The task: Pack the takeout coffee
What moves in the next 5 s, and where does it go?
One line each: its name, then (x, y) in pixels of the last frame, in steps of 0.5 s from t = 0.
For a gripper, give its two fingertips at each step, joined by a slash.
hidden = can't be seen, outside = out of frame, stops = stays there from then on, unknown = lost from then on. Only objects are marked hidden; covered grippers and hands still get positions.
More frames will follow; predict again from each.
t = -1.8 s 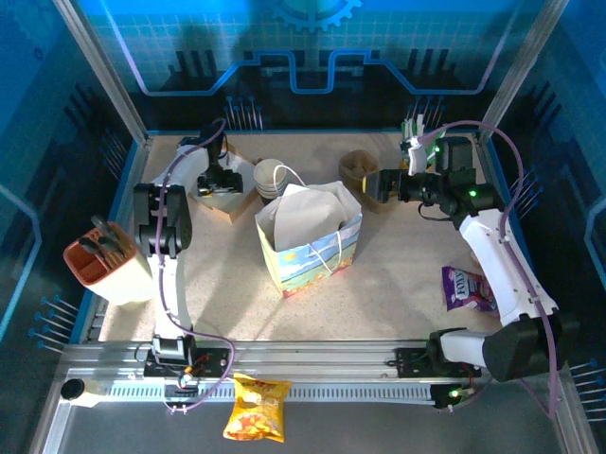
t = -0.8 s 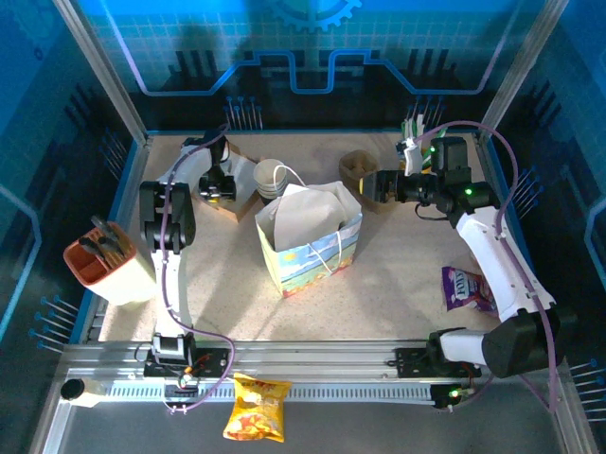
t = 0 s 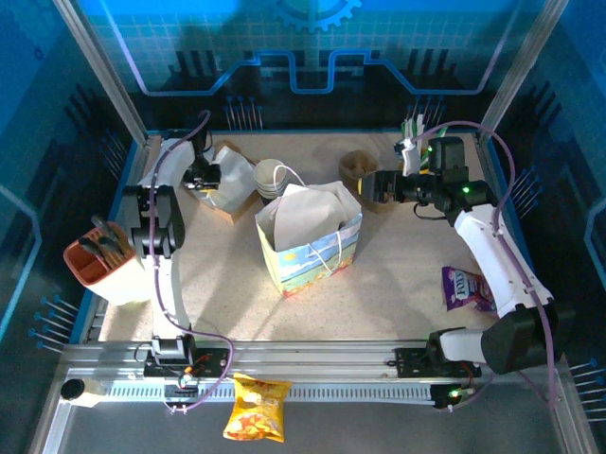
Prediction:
white paper napkin: (225, 179) (224, 177) (216, 162) (223, 143) (255, 135) (281, 147) (302, 183) (305, 193) stops
robot's left gripper: (210, 190)/(213, 190) (211, 189)/(212, 189) (201, 167)/(202, 167) (183, 149)/(184, 149) (215, 145)/(216, 145) (260, 184)/(261, 185) (279, 210)/(280, 210) (282, 212)/(295, 222) (294, 195)/(303, 201) (306, 212)/(311, 216) (303, 220)/(312, 228)

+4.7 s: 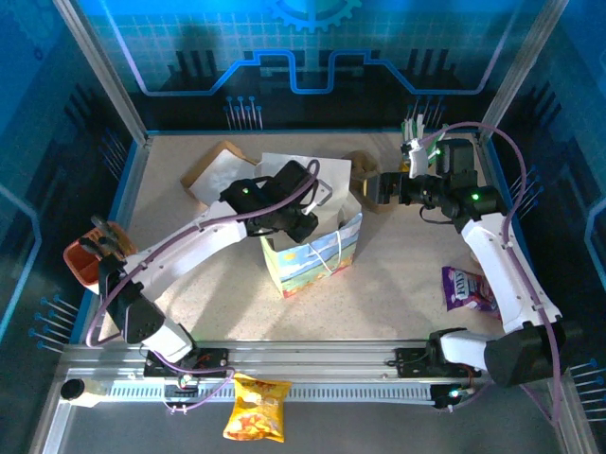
white paper napkin: (305, 193) (305, 194) (304, 196) (305, 196) (305, 206) (303, 221) (302, 221) (302, 226) (302, 226) (301, 223) (300, 220)
robot's left gripper: (304, 220)/(310, 225) (301, 206)/(313, 218) (248, 160)/(277, 165) (283, 176)/(293, 177) (302, 212)/(303, 212) (304, 229)/(309, 233) (302, 214)/(309, 220) (310, 227)/(312, 229) (306, 219)/(318, 229) (294, 187)/(314, 204) (262, 167)/(290, 181)

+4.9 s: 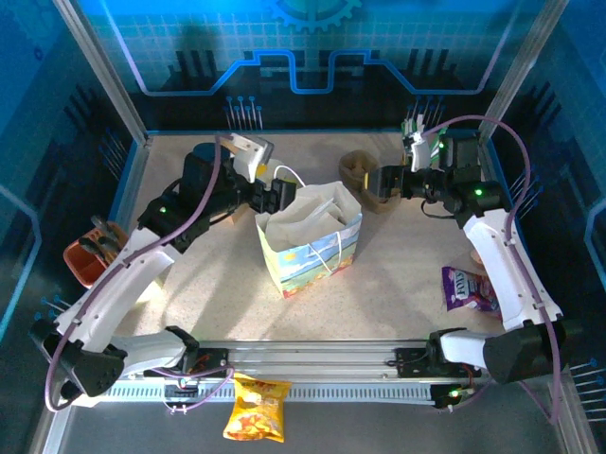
robot's left gripper: (267, 168)/(294, 183) (230, 173)/(263, 179) (201, 196)/(234, 192) (240, 182)/(254, 185) (301, 213)/(307, 218) (306, 232)/(310, 237) (304, 218)/(315, 230) (256, 182)/(281, 193) (192, 224)/(226, 221) (181, 228)/(215, 222) (184, 218)/(216, 213)
robot's right gripper: (367, 178)/(392, 176) (363, 171)/(389, 168) (391, 169)/(428, 164) (392, 182)/(428, 178) (390, 182)/(426, 178) (390, 184)/(426, 181) (391, 185)/(427, 182) (396, 188)/(432, 186) (407, 225)/(443, 224) (402, 220)/(436, 219) (394, 210)/(427, 207)

